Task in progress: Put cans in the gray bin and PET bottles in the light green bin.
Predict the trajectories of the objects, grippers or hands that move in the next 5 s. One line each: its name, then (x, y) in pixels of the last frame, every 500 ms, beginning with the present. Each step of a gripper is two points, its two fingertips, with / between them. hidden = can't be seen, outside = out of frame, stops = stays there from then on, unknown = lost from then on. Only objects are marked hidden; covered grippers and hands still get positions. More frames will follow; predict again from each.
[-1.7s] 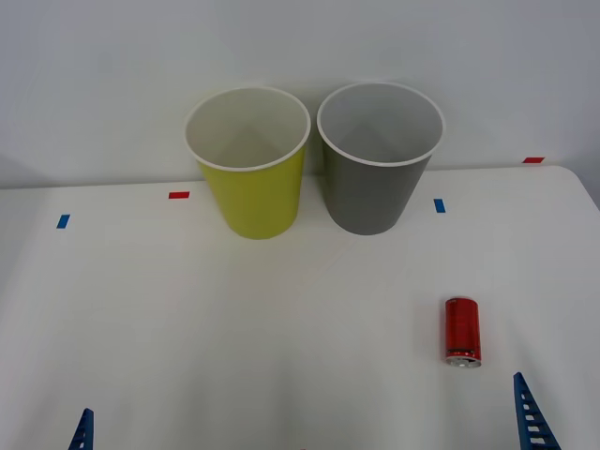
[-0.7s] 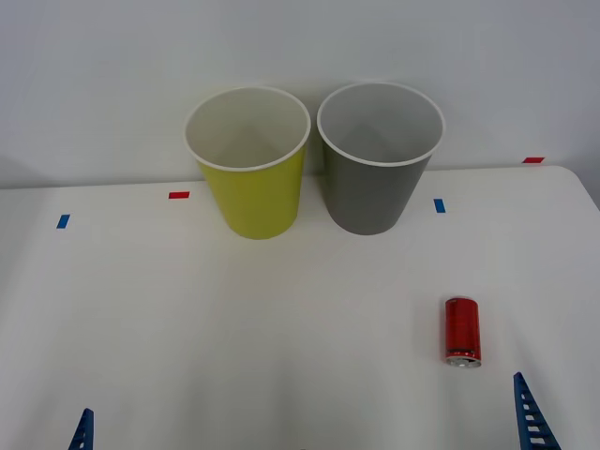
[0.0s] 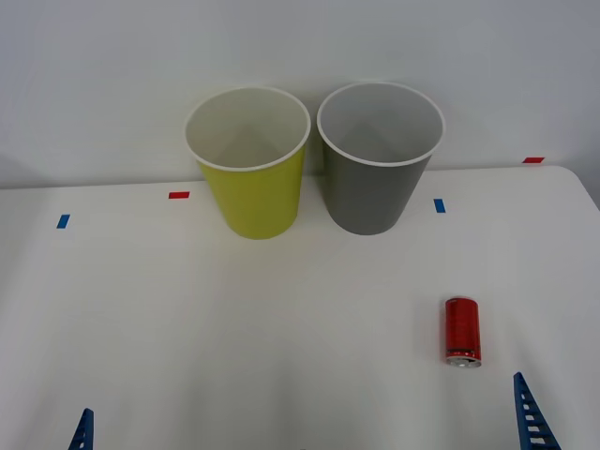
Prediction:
robot's right gripper: (523, 380)/outside (523, 380)/outside (497, 381)/(581, 371) (489, 359)/(567, 349) (478, 333)/(552, 327) (493, 325)/(569, 327) (472, 315)/(547, 316) (460, 312)/(531, 306) (457, 310)/(525, 306) (455, 316)/(520, 314) (450, 316)/(514, 319)

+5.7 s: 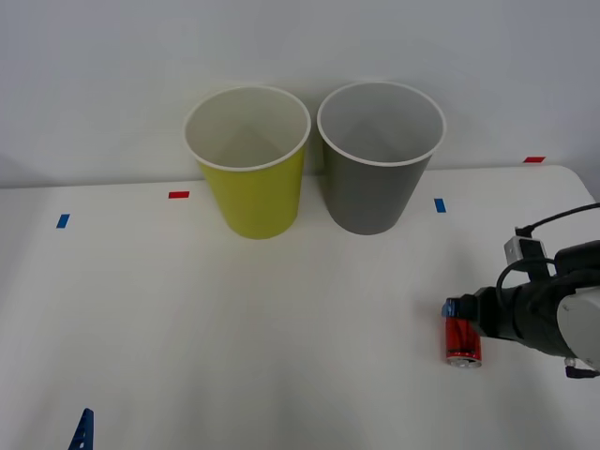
red can: (463, 332) (463, 332) (463, 332) (463, 332) (463, 332) (463, 332) (462, 336) (463, 326) (465, 311) (473, 269) (482, 226)
robot's right gripper: (446, 312)/(507, 321) (442, 309)/(502, 319) (433, 317)/(491, 326) (427, 318)/(485, 327) (427, 318)/(485, 327) (435, 320)/(475, 326) (453, 326)/(455, 327) (449, 319)/(451, 319) (453, 300)/(456, 300) (460, 273)/(463, 272) (473, 224)/(475, 223)

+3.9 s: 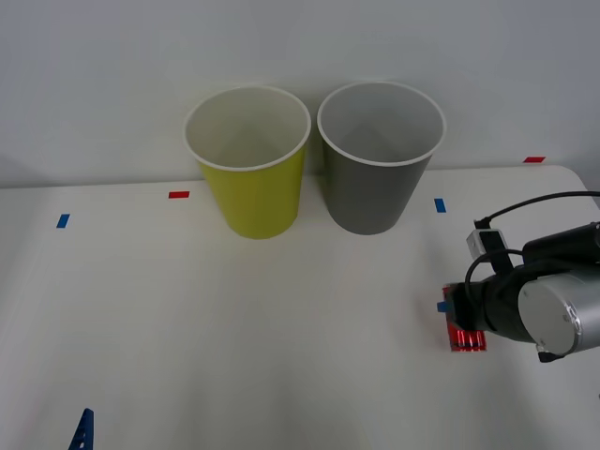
red can: (464, 317) (472, 274) (481, 232) (487, 189) (472, 135) (456, 81) (441, 35) (431, 36) (420, 37) (414, 37) hidden
robot's right gripper: (453, 303)/(455, 302) (459, 276)/(462, 276) (473, 234)/(476, 234) (473, 159)/(476, 158) (458, 81)/(461, 80) (451, 21)/(455, 21) (427, 7)/(430, 7) (413, 11)/(416, 10) (407, 15)/(410, 15) (381, 19)/(422, 12) (364, 19)/(435, 7)

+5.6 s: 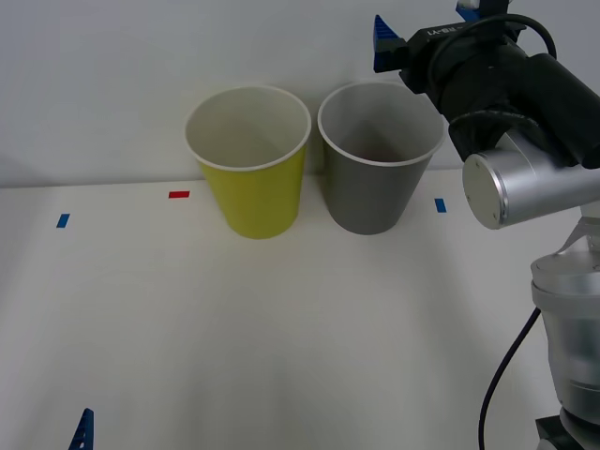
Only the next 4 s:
robot's right gripper: (379, 18)/(454, 5) (416, 52)/(493, 47) (442, 122)/(522, 110) (457, 174)/(537, 162) (473, 245)/(552, 234) (509, 290)/(596, 286) (508, 349)/(593, 341) (498, 395)/(583, 385) (498, 397)/(584, 387)

